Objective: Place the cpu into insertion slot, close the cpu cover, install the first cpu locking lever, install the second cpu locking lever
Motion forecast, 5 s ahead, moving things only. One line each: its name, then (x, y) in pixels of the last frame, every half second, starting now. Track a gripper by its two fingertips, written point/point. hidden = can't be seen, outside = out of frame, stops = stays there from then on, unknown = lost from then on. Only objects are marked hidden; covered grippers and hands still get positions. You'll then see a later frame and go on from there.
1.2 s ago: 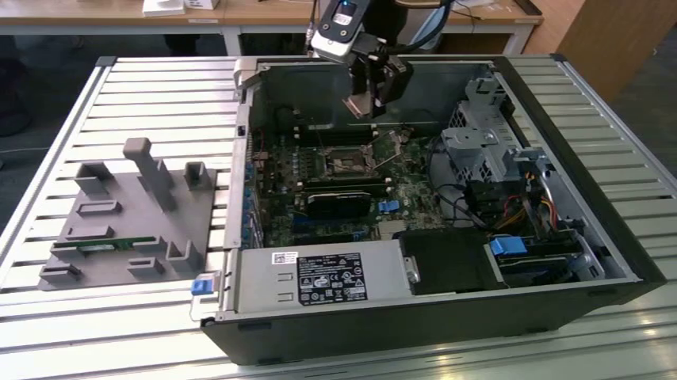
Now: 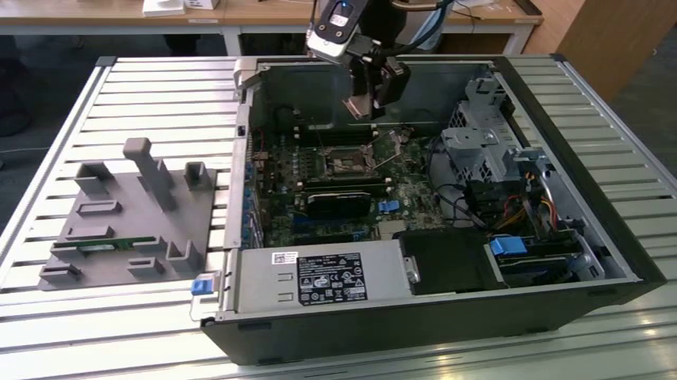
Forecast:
gripper: (374, 126)/(360, 107) (374, 127)/(361, 107) (374, 127)/(361, 108) (373, 128)/(362, 108) (373, 129)/(362, 109) (372, 130)/(362, 110) (370, 132)/(361, 111) (367, 133)/(359, 112) stops

